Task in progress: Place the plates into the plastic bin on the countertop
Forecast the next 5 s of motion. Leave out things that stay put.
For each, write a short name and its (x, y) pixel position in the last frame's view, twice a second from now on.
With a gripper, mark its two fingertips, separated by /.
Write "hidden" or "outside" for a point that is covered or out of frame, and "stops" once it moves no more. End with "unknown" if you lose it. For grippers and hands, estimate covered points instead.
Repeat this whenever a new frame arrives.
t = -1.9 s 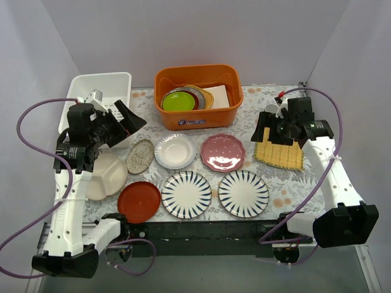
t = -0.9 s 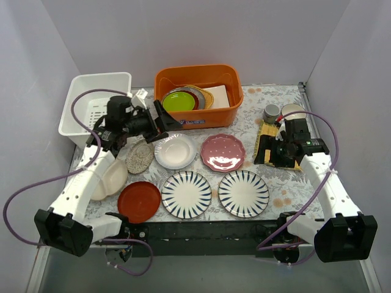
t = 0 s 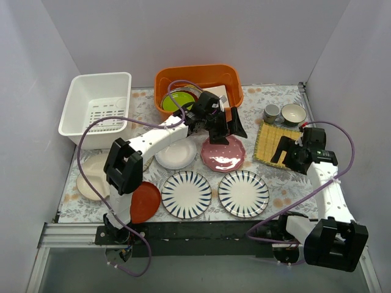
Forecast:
yellow woven square plate: (280, 146) (280, 146) (280, 146) (280, 146) (280, 146) (280, 146) (279, 146) (278, 146) (275, 147) (271, 149) (269, 148)
robot's left gripper: (229, 143)/(247, 136) (242, 146)/(260, 140) (248, 147)/(266, 142) (249, 154)/(267, 149) (251, 154)/(269, 149) (252, 158)/(269, 153) (251, 163)/(268, 158) (251, 164)/(269, 160) (249, 166)/(267, 162) (244, 166)/(263, 161) (240, 165)/(259, 161)
robot's right gripper: (272, 160)/(291, 168) (274, 159)/(292, 168) (282, 155)/(299, 167) (289, 153)/(304, 166) (296, 159)/(310, 173) (293, 164)/(303, 178) (293, 160)/(299, 171) (295, 167)/(297, 171) (292, 169)/(294, 173) (289, 171)/(290, 174) (287, 168)/(287, 170)

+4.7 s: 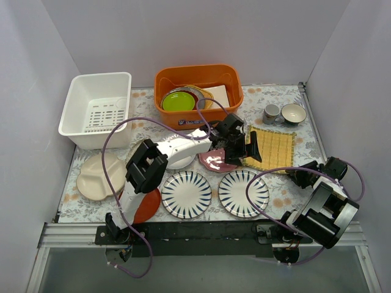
yellow woven square plate: (269, 150) (269, 147) (269, 145) (269, 143) (268, 142) (267, 141) (269, 140) (268, 140) (263, 142) (256, 145) (252, 150)
robot's left gripper: (242, 165)/(261, 161) (238, 166)/(258, 162) (233, 166)/(253, 162) (234, 159)/(251, 152) (237, 160)/(251, 153) (241, 157)/(252, 151) (244, 151)/(247, 149) (246, 146)/(247, 145) (236, 152)/(237, 151) (235, 160)/(237, 159) (237, 167)/(239, 166)
robot's right gripper: (287, 171)/(288, 174) (287, 166)/(288, 168) (286, 162)/(286, 164) (284, 160)/(285, 161) (284, 159)/(284, 161) (282, 158)/(282, 159) (282, 157)/(282, 158) (280, 159)/(280, 161) (271, 164)/(271, 166) (267, 170)/(268, 174) (267, 169)/(269, 174)

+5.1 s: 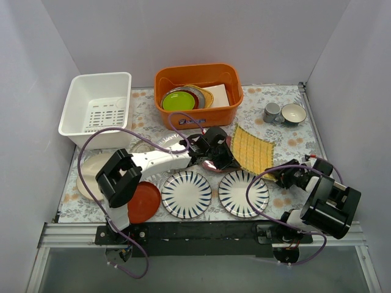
yellow woven square plate: (252, 152) (252, 149) (249, 148) (249, 145) (249, 144) (247, 145) (243, 145) (226, 122) (194, 97) (159, 85) (121, 80)
robot's left gripper: (238, 167)/(240, 166) (234, 172)/(236, 171) (229, 173)/(243, 167) (220, 168)/(237, 163) (234, 153)/(235, 153) (234, 153)/(236, 152) (228, 153)/(229, 153) (212, 131)/(214, 130) (181, 105)/(183, 104) (151, 95)/(152, 93) (113, 92)/(114, 91)
robot's right gripper: (266, 169)/(268, 174) (270, 166)/(270, 166) (269, 165)/(269, 165) (270, 158)/(270, 158) (270, 159)/(270, 159) (270, 157)/(268, 162) (270, 156)/(267, 164) (269, 157)/(267, 166) (264, 155)/(266, 164) (266, 160)/(273, 170) (266, 162)/(275, 173)

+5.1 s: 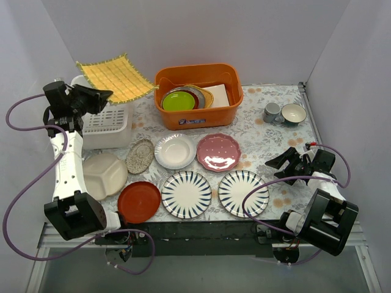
yellow woven square plate: (116, 79) (104, 83) (95, 89) (89, 95) (89, 98) (95, 100) (102, 107) (108, 115) (109, 118) stops
robot's left gripper: (111, 93)/(111, 91) (98, 96)/(98, 94) (94, 104)/(94, 102) (90, 109)/(90, 107) (86, 106)/(86, 104) (98, 109)/(98, 107) (101, 111)/(101, 109) (106, 114)/(106, 103) (109, 116)/(109, 97) (112, 98)/(115, 76) (149, 90)/(160, 73)

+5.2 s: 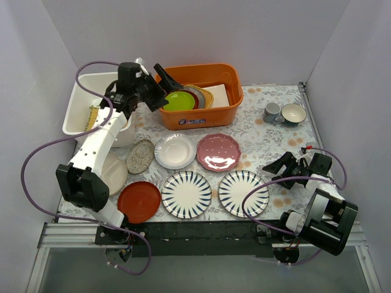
blue-striped white plate: (244, 193) (244, 193) (244, 193) (243, 194) (239, 193) (233, 186) stops
robot's left gripper: (168, 101)/(182, 86) (193, 122)/(211, 111) (205, 145)/(225, 138) (211, 165)/(231, 160) (214, 166)/(233, 161) (213, 169)/(232, 163) (211, 170)/(230, 165) (199, 182)/(217, 178) (206, 182)/(221, 177) (208, 184)/(221, 179) (211, 184)/(221, 181)
robot's right gripper: (264, 168)/(272, 178) (264, 169)/(272, 179) (264, 170)/(272, 179) (259, 173)/(267, 182) (257, 180)/(260, 184) (255, 183)/(255, 184) stops

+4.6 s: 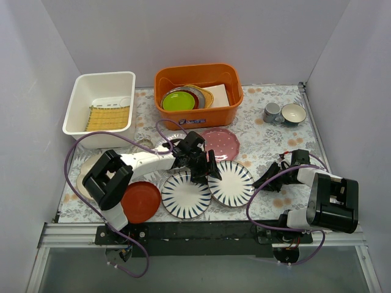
blue-striped white plate: (231, 184) (231, 184) (232, 184) (232, 184) (235, 183) (237, 180) (234, 170) (231, 163) (226, 152) (217, 130) (200, 109)
robot's left gripper: (209, 183)/(221, 179) (212, 186)/(221, 183) (214, 188)/(220, 186) (215, 188)/(219, 186) (219, 185)/(222, 184) (222, 183)/(224, 182) (219, 169)/(221, 168) (215, 161)/(217, 161) (209, 155)/(211, 154) (203, 127)/(206, 126) (187, 114)/(189, 113)
robot's right gripper: (253, 185)/(254, 186) (253, 185)/(254, 186) (254, 185)/(254, 186) (254, 185)/(254, 185) (251, 180)/(256, 185) (249, 176)/(259, 185) (254, 170)/(266, 178) (250, 170)/(262, 177) (249, 170)/(260, 176) (248, 173)/(259, 179) (247, 177)/(258, 184)

